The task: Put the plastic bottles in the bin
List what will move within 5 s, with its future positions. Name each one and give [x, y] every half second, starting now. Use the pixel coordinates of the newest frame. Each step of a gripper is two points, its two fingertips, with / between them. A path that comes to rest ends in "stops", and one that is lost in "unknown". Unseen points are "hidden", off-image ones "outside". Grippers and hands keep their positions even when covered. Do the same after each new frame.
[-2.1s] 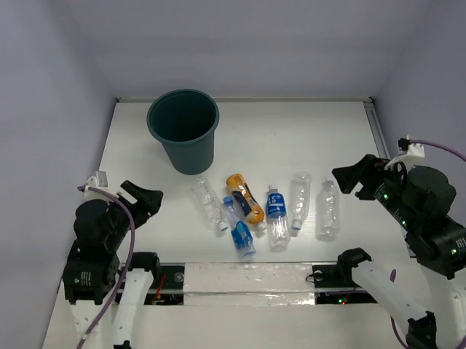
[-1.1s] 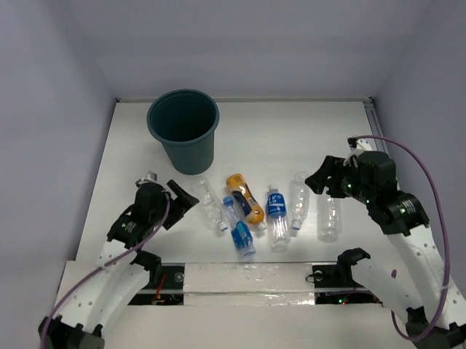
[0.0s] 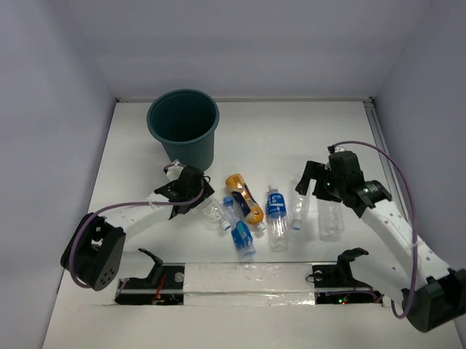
clear crinkled bottle: [210, 207] [208, 207] [198, 189] [186, 111] [184, 114] [197, 136] [192, 139] [195, 139] stops
slim clear bottle: [300, 200] [300, 200] [303, 191] [309, 159] [283, 126] [223, 92] [190, 115] [175, 136] stops
blue-capped bottle with blue label: [239, 228] [239, 228] [239, 228] [239, 228] [239, 228] [239, 228] [239, 228] [238, 227] [230, 218] [210, 174] [173, 91]
white-capped bottle with blue label: [277, 218] [277, 218] [277, 218] [277, 218] [277, 217] [277, 217] [277, 217] [277, 217] [278, 216] [281, 212] [285, 204]
left gripper: [201, 181]/[213, 192] [194, 197]/[209, 194] [183, 184]/[198, 176] [165, 106]/[183, 100] [163, 99]/[184, 95] [162, 129]/[188, 151] [211, 186]/[230, 215] [234, 198]/[246, 228] [223, 213]/[235, 219] [203, 177]/[214, 179] [167, 106]/[181, 100]
right gripper: [298, 190]/[317, 196] [291, 184]/[309, 187] [298, 173]/[313, 178] [306, 139]/[321, 149] [279, 102]/[296, 115] [217, 65]/[235, 78] [197, 86]/[217, 100] [255, 126]/[267, 139] [271, 195]/[291, 198] [269, 200]/[287, 201] [276, 192]/[290, 195]

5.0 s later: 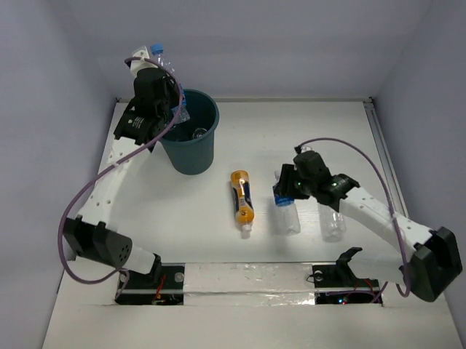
blue-capped bottle with blue label: [170, 86] [173, 128] [172, 127] [171, 126] [170, 125] [170, 125] [170, 125] [170, 126] [171, 127] stops
white-capped bottle with blue label: [285, 204] [255, 118] [228, 112] [207, 115] [186, 118] stops
orange bottle: [242, 200] [249, 198] [247, 199] [246, 199] [244, 199] [245, 198] [244, 184] [206, 145] [160, 116] [162, 116] [158, 111]
large clear bottle: [331, 210] [331, 210] [331, 210] [331, 210] [331, 210] [330, 210] [323, 209] [292, 161] [257, 107] [213, 81] [199, 106]
left gripper: [165, 102]/[179, 95] [153, 105]/[187, 97] [177, 135]/[206, 128] [206, 165]/[230, 160] [234, 195]/[255, 191] [237, 189]/[253, 189] [236, 176]/[252, 175] [196, 137]/[214, 132] [149, 108]/[168, 101] [143, 108]/[178, 95] [141, 121]/[168, 108]
right gripper: [276, 191]/[291, 195] [247, 103]/[263, 115] [265, 110]/[278, 122] [295, 127]/[303, 139] [324, 145]/[328, 156] [317, 184]/[339, 194] [316, 193]/[333, 198] [285, 144]/[302, 154] [250, 91]/[268, 103] [207, 64]/[223, 77] [189, 90]/[211, 100]

